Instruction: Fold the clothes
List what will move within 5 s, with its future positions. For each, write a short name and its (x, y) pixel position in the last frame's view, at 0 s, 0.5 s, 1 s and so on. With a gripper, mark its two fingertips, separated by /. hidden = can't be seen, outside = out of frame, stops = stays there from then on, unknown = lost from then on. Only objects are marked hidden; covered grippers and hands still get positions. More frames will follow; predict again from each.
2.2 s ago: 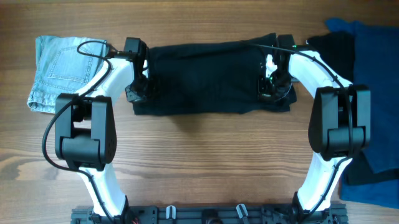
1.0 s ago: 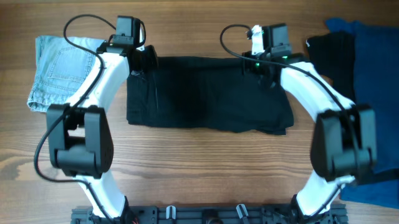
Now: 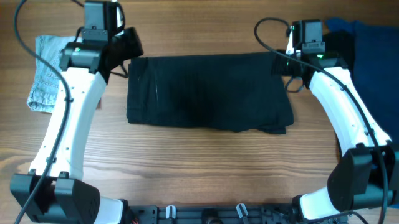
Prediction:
black shorts: (209, 92) (209, 92) (209, 92) (209, 92) (212, 92) (213, 91) (196, 80) (186, 70) (188, 71) stops
robot's left gripper: (124, 45)/(138, 41) (122, 90)/(141, 84) (129, 96)/(146, 91) (135, 96)/(150, 90) (143, 96)/(147, 94) (145, 91)/(145, 91) (139, 68)/(140, 67) (135, 50)/(135, 50) (145, 51)/(146, 51) stops
robot's right gripper: (274, 62)/(289, 64) (242, 75)/(246, 75) (205, 81)/(206, 81) (201, 89)/(202, 89) (204, 91)/(205, 91) (208, 96)/(210, 97) (195, 102)/(195, 103) (189, 105)/(189, 105) (184, 90)/(184, 90) (168, 104)/(169, 104) (181, 72)/(181, 72)

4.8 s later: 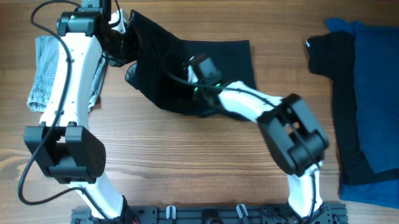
black shorts: (191, 72) (190, 72) (190, 72) (192, 71) (194, 71) (200, 71) (217, 73) (222, 75) stops
robot's left gripper: (145, 54)/(145, 54) (145, 54)/(145, 54) (145, 55)/(145, 55) (146, 55)/(146, 55) (149, 54)/(149, 54) (156, 48)/(156, 48) (217, 43)/(219, 43) (224, 60)/(232, 60) (230, 75)/(230, 75) (245, 111)/(245, 111) (259, 59)/(261, 59)
robot's right gripper: (174, 95)/(174, 95) (174, 77)/(174, 77) (183, 54)/(183, 54) (180, 50)/(180, 50) (177, 49)/(177, 49) (286, 41)/(313, 52) (293, 42)/(319, 54) stops

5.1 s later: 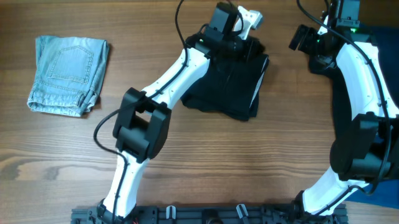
black shorts: (224, 76) (224, 76) (224, 76) (221, 75) (199, 62) (193, 58) (193, 58) (193, 58) (191, 61) (185, 62) (153, 60)
robot's left gripper: (263, 49)/(264, 50) (264, 62)/(268, 63) (242, 76)/(242, 76) (250, 108)/(250, 108) (167, 94)/(171, 94) (141, 55)/(171, 49) (140, 46)/(170, 44) (150, 59)/(176, 63) (148, 76)/(174, 74) (163, 75)/(163, 74) (128, 53)/(130, 53)

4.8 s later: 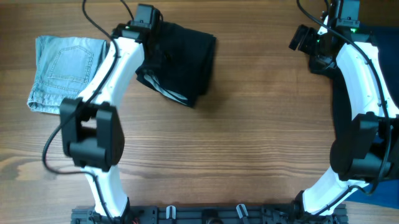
black shorts: (176, 62) (126, 58) (105, 59) (86, 62) (70, 64) stops
robot's left gripper: (147, 62)/(148, 62) (97, 54)/(98, 54) (41, 54)/(43, 54) outside/(33, 58) (82, 80)/(86, 77) (111, 62)/(114, 60) (134, 60)/(156, 47) stops
robot's right gripper: (293, 42)/(319, 54) (293, 42)/(319, 54) (293, 42)/(319, 54) (293, 42)/(319, 55) (293, 42)/(319, 54) (293, 42)/(319, 55) (293, 42)/(319, 54) (293, 42)/(319, 54) (279, 29)/(310, 39) (345, 67)/(393, 70) (344, 138)/(388, 135)

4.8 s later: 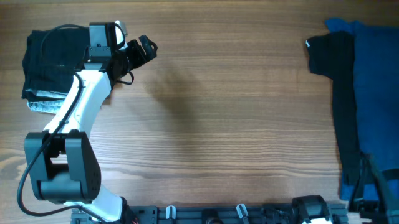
robot's left gripper: (133, 60)/(156, 47) (133, 60)/(156, 47) (133, 60)/(156, 47) (133, 60)/(156, 47) (133, 60)/(156, 47) (113, 52)/(141, 40) (99, 140)/(130, 141) (97, 115)/(125, 111) (98, 120)/(128, 116) (99, 118)/(134, 120) (99, 118)/(134, 120)
robot's right gripper: (368, 150)/outside (316, 109)/(348, 108) (297, 108)/(328, 111) (289, 113)/(323, 114) stops

